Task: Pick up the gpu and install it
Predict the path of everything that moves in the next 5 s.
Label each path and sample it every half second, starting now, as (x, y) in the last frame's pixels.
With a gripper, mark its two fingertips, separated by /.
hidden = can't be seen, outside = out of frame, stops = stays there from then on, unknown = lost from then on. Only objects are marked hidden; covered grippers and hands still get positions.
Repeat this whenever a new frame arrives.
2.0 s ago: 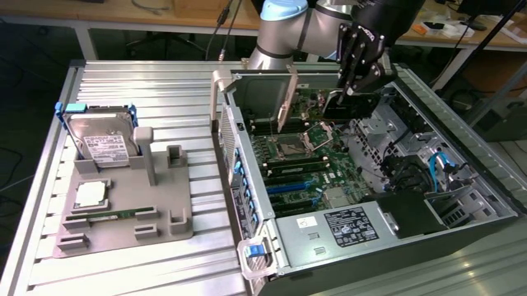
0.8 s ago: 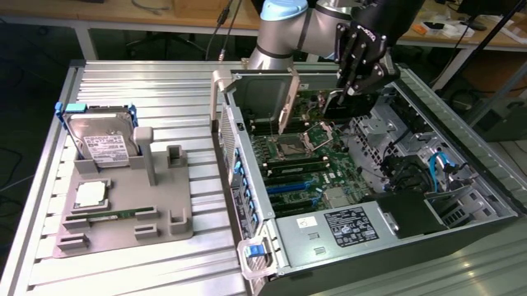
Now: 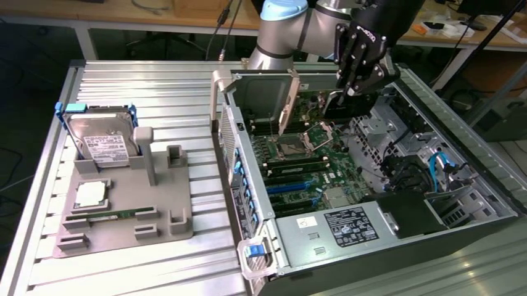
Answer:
graphics card with metal bracket: (329, 103) (329, 103) (329, 103) (329, 105) (328, 107) (327, 109) (325, 111) (325, 112) (324, 115) (323, 117) (322, 119)
gripper: (339, 95)/(343, 102) (338, 95)/(343, 102) (338, 95)/(343, 102) (338, 97)/(342, 104) (337, 98)/(341, 105) (336, 100)/(341, 107) (335, 102)/(340, 109) (334, 104)/(339, 111) (333, 107)/(337, 114) stops

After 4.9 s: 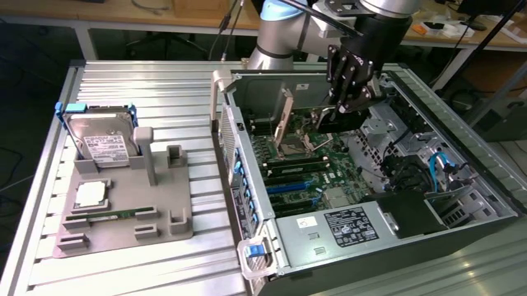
graphics card with metal bracket: (322, 118) (321, 120) (320, 121) (318, 122) (316, 124) (315, 125) (315, 126) (314, 127) stops
gripper: (331, 111)/(336, 117) (331, 111)/(335, 118) (330, 113)/(334, 120) (327, 115)/(331, 122) (325, 117)/(329, 124) (324, 117)/(328, 124) (324, 119)/(328, 125) (323, 120)/(327, 127) stops

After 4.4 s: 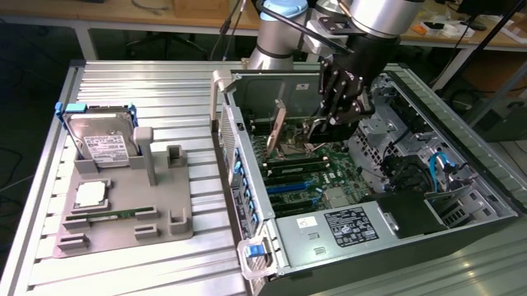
gripper: (322, 121)/(326, 128) (322, 122)/(326, 129) (322, 123)/(326, 130) (321, 124)/(325, 131) (321, 125)/(325, 131) (321, 126)/(324, 132) (320, 127)/(324, 134) (320, 128)/(323, 135) (319, 129)/(323, 136) stops

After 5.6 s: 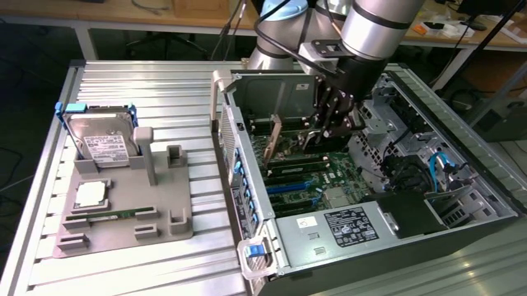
graphics card with metal bracket: (308, 140) (307, 141) (307, 142) (307, 142) (307, 143) (306, 144) (305, 146) (305, 148) (304, 150) (303, 153) (302, 156)
gripper: (317, 133)/(321, 140) (316, 134)/(320, 141) (316, 135)/(320, 142) (316, 135)/(320, 142) (316, 135)/(320, 142) (315, 137)/(319, 144) (314, 139)/(318, 145) (314, 140)/(318, 147) (314, 143)/(317, 150) (313, 146)/(316, 153) (311, 150)/(315, 157)

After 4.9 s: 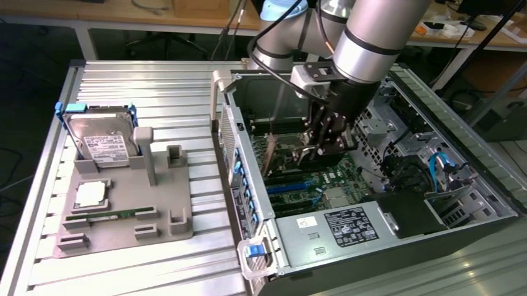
graphics card with metal bracket: (302, 155) (300, 157) (298, 160) (296, 162) (293, 164) (291, 166) stops
gripper: (312, 149)/(315, 156) (309, 152)/(313, 159) (306, 154)/(310, 161) (303, 156)/(306, 163) (300, 158)/(303, 165) (298, 160)/(301, 168) stops

